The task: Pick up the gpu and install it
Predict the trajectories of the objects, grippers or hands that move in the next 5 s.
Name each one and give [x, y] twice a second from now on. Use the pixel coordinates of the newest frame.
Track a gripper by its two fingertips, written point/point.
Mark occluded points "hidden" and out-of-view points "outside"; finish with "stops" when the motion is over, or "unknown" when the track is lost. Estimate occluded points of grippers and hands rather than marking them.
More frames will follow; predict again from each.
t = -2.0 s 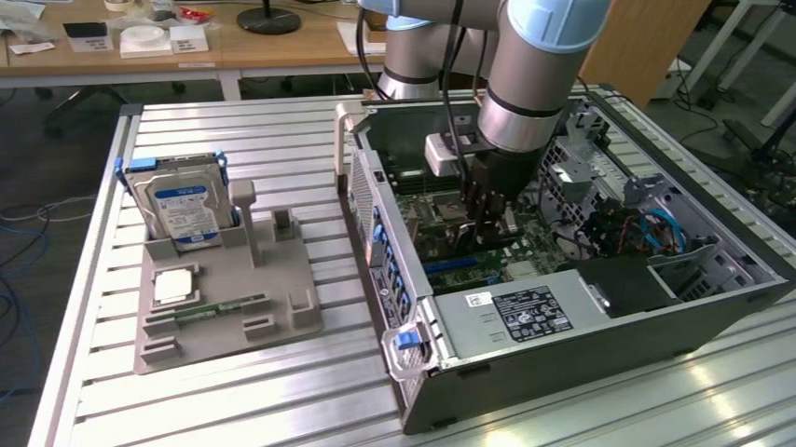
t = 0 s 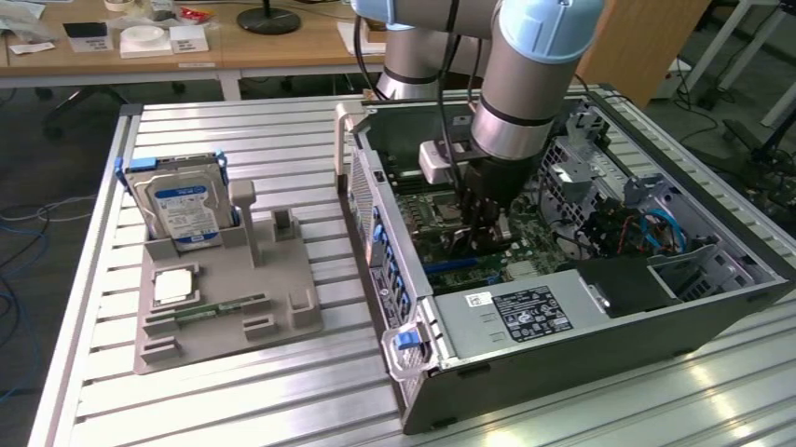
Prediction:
gripper: [465, 243]/[469, 254] [463, 245]/[468, 255] [460, 246]/[465, 257] [457, 247]/[462, 258] [457, 248]/[462, 259] [456, 249]/[461, 260] [456, 251]/[460, 262] [456, 252]/[460, 262] [453, 254]/[458, 264] stops

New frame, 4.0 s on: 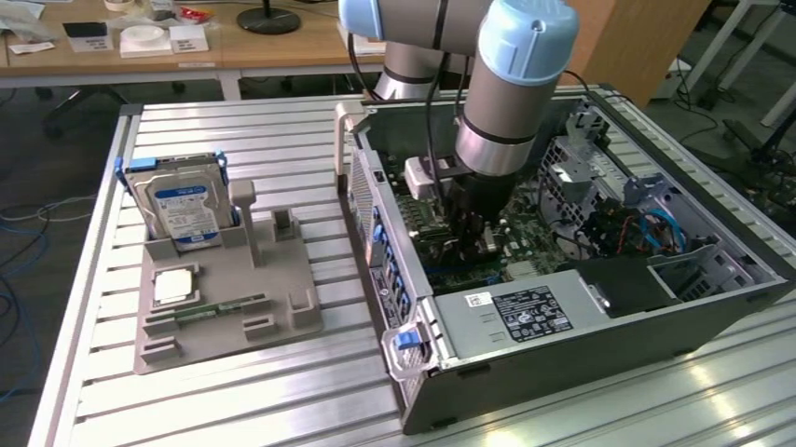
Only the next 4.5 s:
gripper: [453, 254]/[458, 264] [451, 256]/[455, 266] [451, 256]/[455, 266] [450, 255]/[455, 267] [451, 249]/[458, 264] [455, 240]/[461, 254] [458, 229]/[465, 244] [458, 228]/[465, 242] [461, 234]/[462, 236] [462, 235]/[462, 236]

